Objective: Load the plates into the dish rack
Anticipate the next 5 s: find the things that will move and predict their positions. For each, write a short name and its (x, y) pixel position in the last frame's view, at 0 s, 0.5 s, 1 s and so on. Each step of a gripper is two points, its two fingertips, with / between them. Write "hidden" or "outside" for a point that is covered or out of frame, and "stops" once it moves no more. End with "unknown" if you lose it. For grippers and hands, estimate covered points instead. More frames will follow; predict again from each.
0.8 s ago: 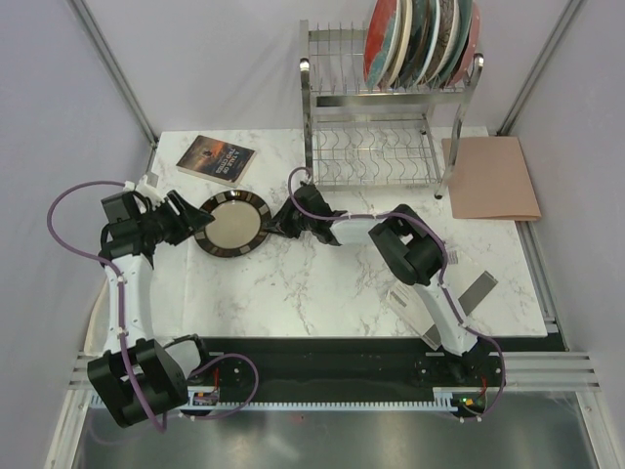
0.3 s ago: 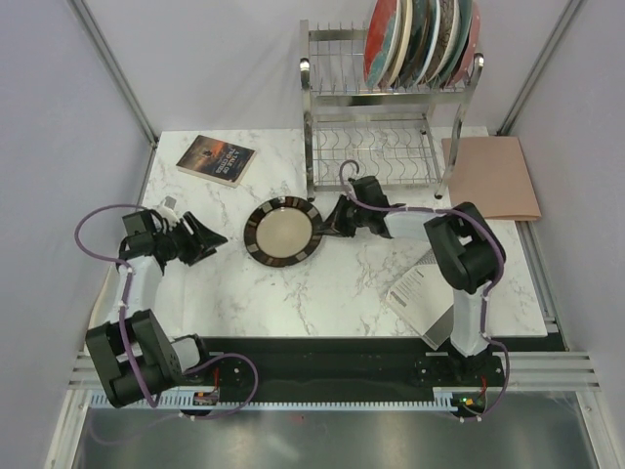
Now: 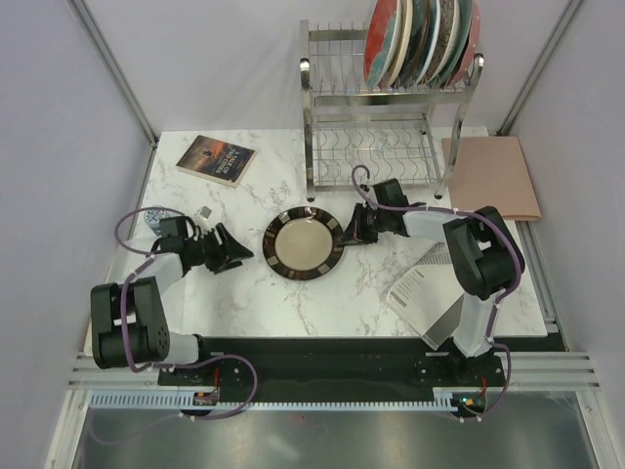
cream plate with dark striped rim: (304, 243) (304, 259) (304, 265) (306, 265) (309, 265) (312, 267) (317, 194) (282, 60) (334, 6) (358, 13) (364, 19)
robot's left gripper: (241, 261)/(251, 253) (256, 249)/(263, 244) (275, 260)/(278, 258) (280, 258)/(280, 258) (283, 257)/(283, 257) (277, 258)/(281, 253) (237, 200)/(246, 201) (253, 197)/(262, 199) (257, 207)/(265, 210) (260, 207)/(269, 209) (262, 211)/(270, 212)
robot's right gripper: (340, 245)/(340, 245) (342, 259)/(342, 259) (338, 255)/(338, 255) (333, 258)/(339, 260) (332, 264)/(334, 266) (333, 267)/(333, 267) (341, 183)/(341, 183) (317, 68)/(317, 68) (355, 11)/(355, 11) (374, 31)/(374, 31) (378, 41)/(378, 41)

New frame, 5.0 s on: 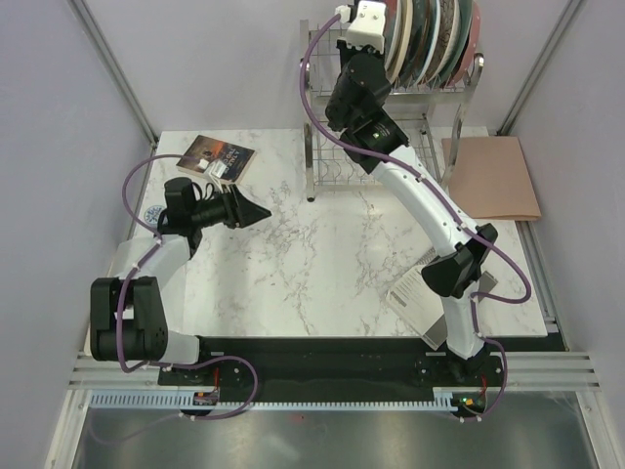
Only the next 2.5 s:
cream plate with dark striped rim: (364, 20) (373, 29) (371, 33) (371, 37) stops
robot's left gripper: (262, 211)/(270, 212) (263, 214)/(271, 214) (264, 218)/(272, 217) (265, 215)/(272, 215) (261, 209)/(273, 208) (239, 167)/(263, 181)
robot's right gripper: (378, 41)/(378, 41) (384, 50)/(384, 50) (377, 59)/(377, 59) (370, 49)/(381, 51) (375, 73)/(409, 74) (386, 195)/(422, 183)

